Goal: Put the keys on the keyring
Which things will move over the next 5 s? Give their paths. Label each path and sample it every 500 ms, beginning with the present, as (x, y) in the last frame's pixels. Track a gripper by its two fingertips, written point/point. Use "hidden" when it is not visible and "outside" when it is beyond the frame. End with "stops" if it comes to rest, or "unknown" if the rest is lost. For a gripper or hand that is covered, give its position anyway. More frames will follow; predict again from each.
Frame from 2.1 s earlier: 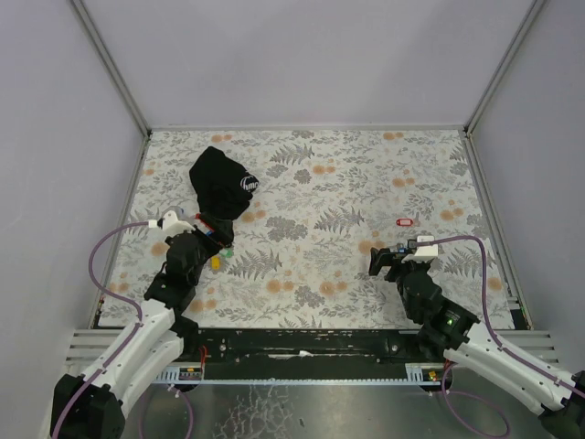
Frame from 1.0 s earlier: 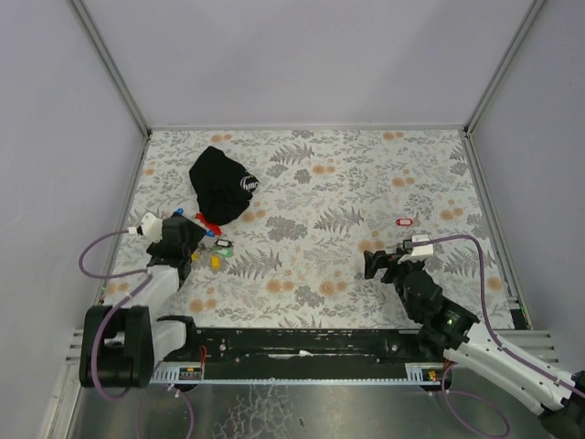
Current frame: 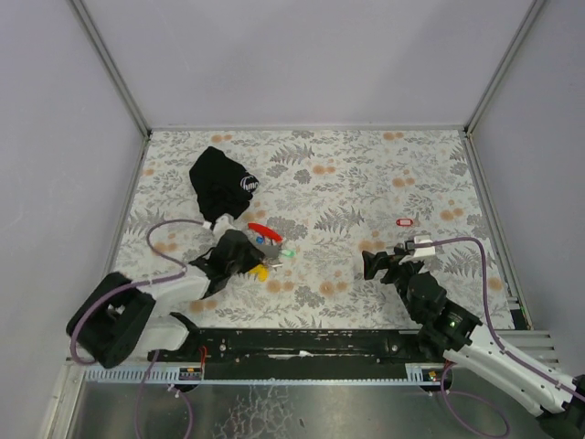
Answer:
red-handled keyring with colored key tags: (266, 250) (322, 263) (325, 262) (325, 262) (325, 262) (327, 262) (328, 261) (328, 261) (327, 263) stops
robot's left gripper: (261, 257)/(264, 255) (300, 260)/(316, 259) (259, 246)/(280, 240) (241, 246)/(267, 241) (246, 250)/(271, 248) (261, 252)/(283, 251) (288, 253)/(299, 250) (291, 240)/(301, 242) (290, 251)/(298, 255) (291, 257)/(298, 261) (295, 265)/(302, 269)
robot's right gripper: (364, 252)/(393, 248) (356, 260)/(384, 253) (328, 262)/(354, 247) (315, 265)/(333, 252) (318, 265)/(327, 258) (323, 266)/(330, 260) (322, 265)/(330, 259) (321, 267)/(328, 260) (319, 277)/(324, 268) stops

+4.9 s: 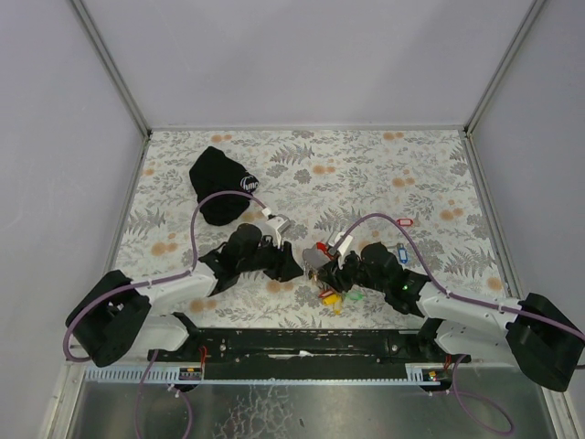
red-handled keyring with colored key tags: (325, 266) (325, 266) (325, 269) (320, 263) (316, 257) (314, 256) (310, 265) (311, 271) (315, 268) (319, 262) (319, 256)
robot's left gripper: (296, 266)/(303, 271) (289, 255)/(299, 259) (299, 256)/(306, 255) (306, 258)/(306, 257) (294, 249)/(294, 249) (291, 250)/(291, 250) (294, 255)/(294, 255) (294, 258)/(294, 258) (279, 240)/(292, 249) (278, 243)/(296, 249) (267, 238)/(280, 236)
robot's right gripper: (319, 275)/(324, 266) (319, 274)/(324, 265) (319, 278)/(324, 269) (318, 277)/(323, 268) (303, 274)/(314, 253) (311, 263)/(323, 241) (315, 257)/(324, 237) (313, 260)/(314, 257) (317, 248)/(317, 248) stops

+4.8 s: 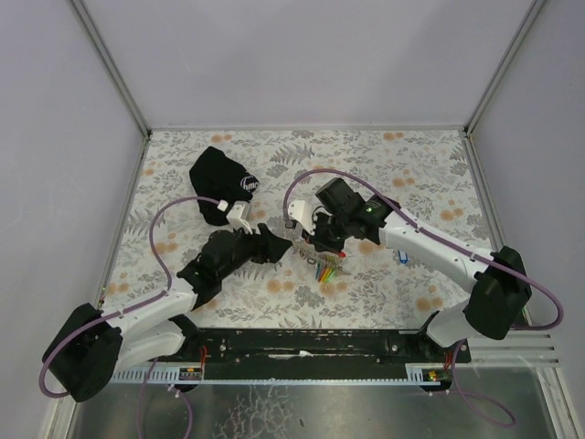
robot's left gripper: (275, 239)/(290, 241) (263, 242)/(275, 240) (278, 254)/(284, 253) (284, 248)/(286, 246) (291, 245)/(292, 242) (291, 243)/(293, 239) (291, 242)/(292, 239) (293, 242)/(295, 239) (290, 240)/(291, 238) stops

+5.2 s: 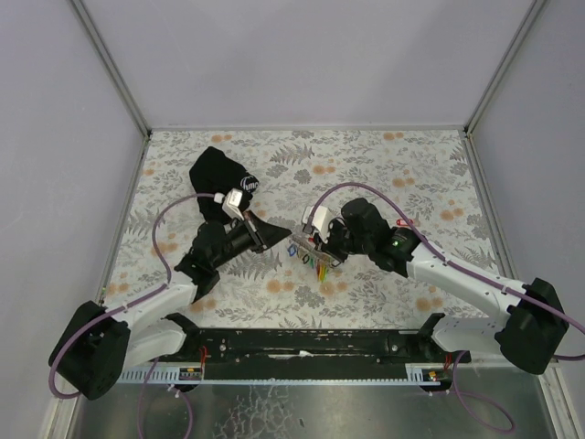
red-handled keyring with colored key tags: (314, 252) (309, 253) (304, 259) (302, 264) (306, 268) (310, 272) (310, 273) (314, 273) stops
robot's left gripper: (290, 229)/(290, 229) (288, 230)/(288, 230) (286, 232)/(286, 232) (292, 236)/(292, 236) (303, 246)/(303, 246) (305, 250)/(305, 250) (308, 253)/(308, 253) (307, 243)/(308, 246) (306, 242)/(310, 246) (306, 244)/(310, 249) (311, 249)/(313, 252)
robot's right gripper: (316, 246)/(316, 246) (311, 249)/(311, 249) (306, 255)/(307, 252) (313, 246)/(318, 232) (309, 251)/(311, 238) (307, 257)/(307, 250) (308, 255)/(308, 255) (310, 254)/(310, 254) stops

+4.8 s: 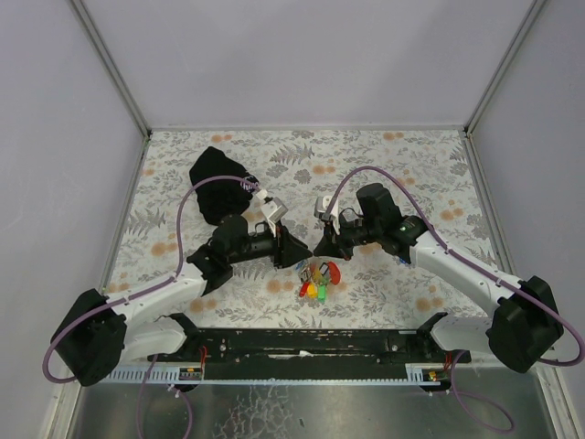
robot's left gripper: (309, 248)/(313, 252) (314, 251)/(314, 251) (311, 250)/(311, 250) (311, 246)/(311, 246) (311, 235)/(311, 235) stops
robot's right gripper: (314, 253)/(314, 253) (314, 252)/(314, 252) (318, 254)/(322, 241) (319, 261)/(324, 250) (313, 267)/(317, 258) (320, 251)/(325, 237) (320, 242)/(322, 230) (316, 245)/(316, 237) (314, 245)/(314, 241) stops

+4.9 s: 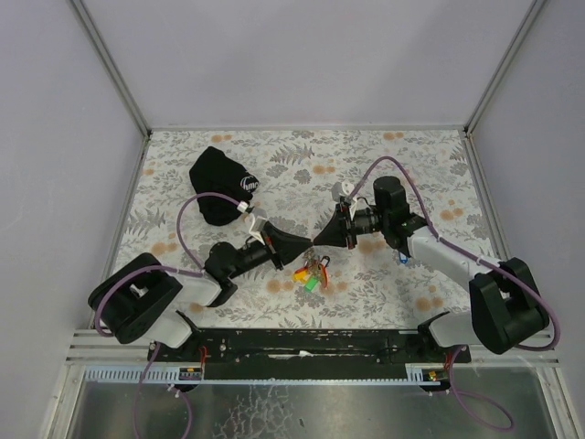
robot's left gripper: (311, 239)/(312, 240) (304, 237)/(307, 241) (307, 246)/(308, 250) (310, 250)/(311, 253) stops
robot's right gripper: (314, 242)/(314, 242) (311, 244)/(311, 244) (313, 247)/(313, 247) (311, 249)/(311, 249) (310, 250)/(310, 249) (319, 246)/(319, 242) (313, 252)/(314, 243) (310, 253)/(311, 251) stops

